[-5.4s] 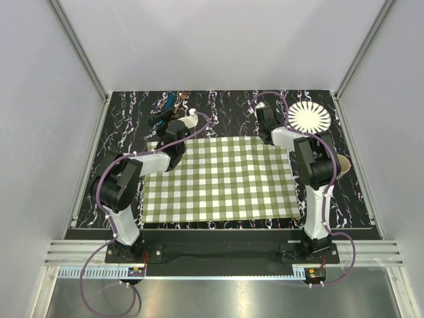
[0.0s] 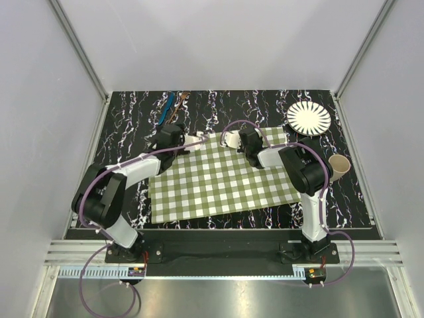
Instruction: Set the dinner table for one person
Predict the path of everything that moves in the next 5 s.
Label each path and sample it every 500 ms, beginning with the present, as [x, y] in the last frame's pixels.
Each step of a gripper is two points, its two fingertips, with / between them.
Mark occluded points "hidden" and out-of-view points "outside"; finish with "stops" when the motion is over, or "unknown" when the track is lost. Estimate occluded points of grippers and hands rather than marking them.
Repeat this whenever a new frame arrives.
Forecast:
robot's left gripper: [165, 127]/[170, 144] [170, 137]/[173, 154] [168, 130]/[170, 145] [168, 117]/[170, 132] [167, 114]/[169, 128] [166, 117]/[169, 133] [169, 127]/[170, 143] [172, 125]/[172, 140] [172, 119]/[172, 135] [171, 119]/[171, 134] [165, 116]/[165, 131]
robot's right gripper: [257, 139]/[257, 139] [257, 140]/[257, 140] [261, 146]/[261, 146] [263, 152]/[263, 152] [268, 152]/[268, 152] [284, 157]/[284, 157] [287, 171]/[287, 171] [284, 173]/[284, 173] [276, 177]/[276, 177] [273, 184]/[273, 184] [272, 185]/[272, 185]

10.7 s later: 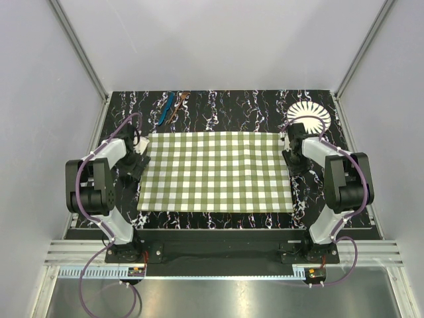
robot's left gripper: [116, 170]/[135, 179] [122, 171]/[141, 180] [122, 168]/[140, 178] [124, 131]/[139, 148] [158, 114]/[159, 131] [162, 102]/[163, 119] [172, 108]/[172, 125] [176, 109]/[176, 125] [179, 112]/[178, 129] [177, 116]/[176, 132] [167, 117]/[166, 133]
robot's right gripper: [294, 176]/[301, 174] [288, 173]/[295, 170] [289, 172]/[296, 169] [297, 154]/[303, 149] [287, 131]/[290, 124] [264, 141]/[265, 133] [251, 135]/[252, 127] [249, 131]/[250, 123] [244, 124]/[245, 115] [244, 129]/[244, 120] [261, 130]/[263, 121]

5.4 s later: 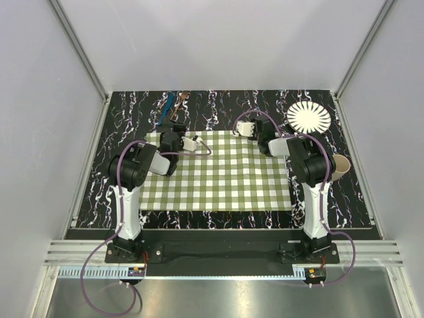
robot's left gripper: [163, 117]/[163, 133] [129, 94]/[140, 110] [126, 102]/[138, 117] [123, 102]/[136, 117] [124, 103]/[138, 117] [131, 107]/[145, 121] [132, 107]/[146, 122] [133, 106]/[147, 121] stops
robot's right gripper: [268, 130]/[270, 121] [265, 125]/[267, 115] [237, 132]/[237, 122] [237, 132]/[238, 123] [236, 123]/[239, 117] [232, 131]/[232, 131] [231, 146]/[231, 146] [229, 142]/[229, 142] [229, 144]/[229, 144] [237, 141]/[237, 141] [243, 141]/[243, 141]

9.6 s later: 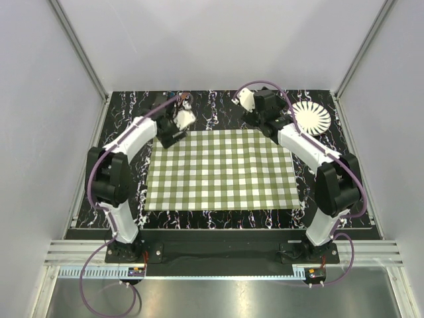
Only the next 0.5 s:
robot's left gripper: [161, 131]/[170, 145] [141, 118]/[158, 134]
robot's right gripper: [264, 119]/[277, 101] [286, 127]/[290, 121]

